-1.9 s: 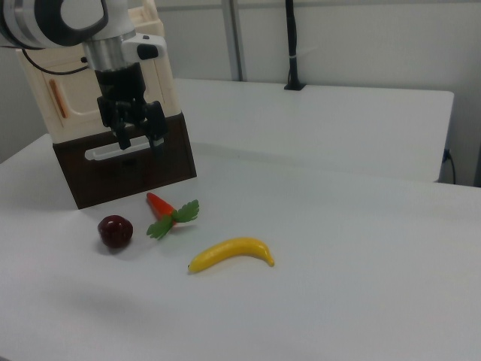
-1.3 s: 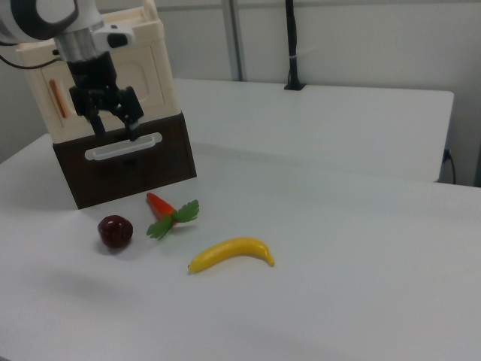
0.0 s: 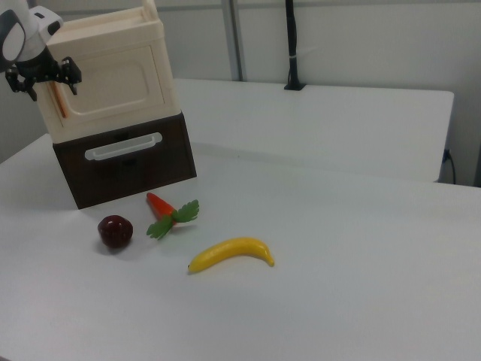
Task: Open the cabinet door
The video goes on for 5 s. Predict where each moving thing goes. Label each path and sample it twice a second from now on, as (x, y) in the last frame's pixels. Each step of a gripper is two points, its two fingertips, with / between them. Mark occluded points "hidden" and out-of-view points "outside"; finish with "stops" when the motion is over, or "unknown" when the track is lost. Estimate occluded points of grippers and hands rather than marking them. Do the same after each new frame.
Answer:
gripper: (74, 93)/(37, 98) (70, 88)/(38, 98) (65, 93)/(46, 99) (67, 93)/(51, 98) (62, 94)/(53, 97) (59, 99)/(52, 100) (58, 97)/(47, 98) (67, 98)/(44, 100) (66, 99)/(52, 101) (64, 99)/(55, 101) (60, 96)/(55, 97)

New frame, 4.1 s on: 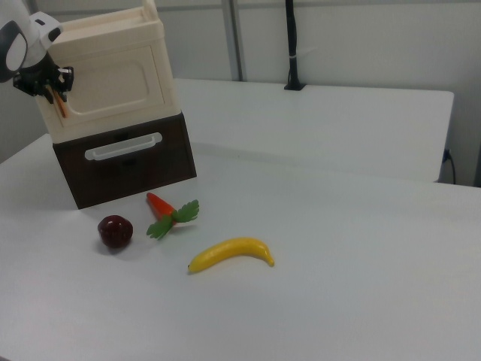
cream cabinet door with orange handle: (107, 86) (107, 86) (107, 86) (108, 87) (111, 90) (115, 93) (118, 95) (120, 96) (127, 97) (146, 94) (166, 92)
gripper: (65, 99)/(53, 101) (63, 97)/(55, 99) (60, 96)/(55, 97) (61, 100)/(56, 101) (72, 108)/(62, 109) (93, 91)/(53, 93) (75, 73)/(33, 73) (63, 80)/(24, 77) (83, 105)/(48, 102) (113, 107)/(79, 105) (157, 118)/(125, 114)

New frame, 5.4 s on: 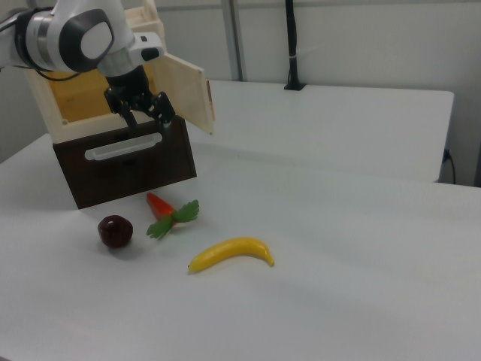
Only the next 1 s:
cream cabinet door with orange handle: (183, 89) (179, 91) (174, 93)
gripper: (167, 134)/(136, 129) (170, 166)/(140, 161) (171, 172)/(141, 166)

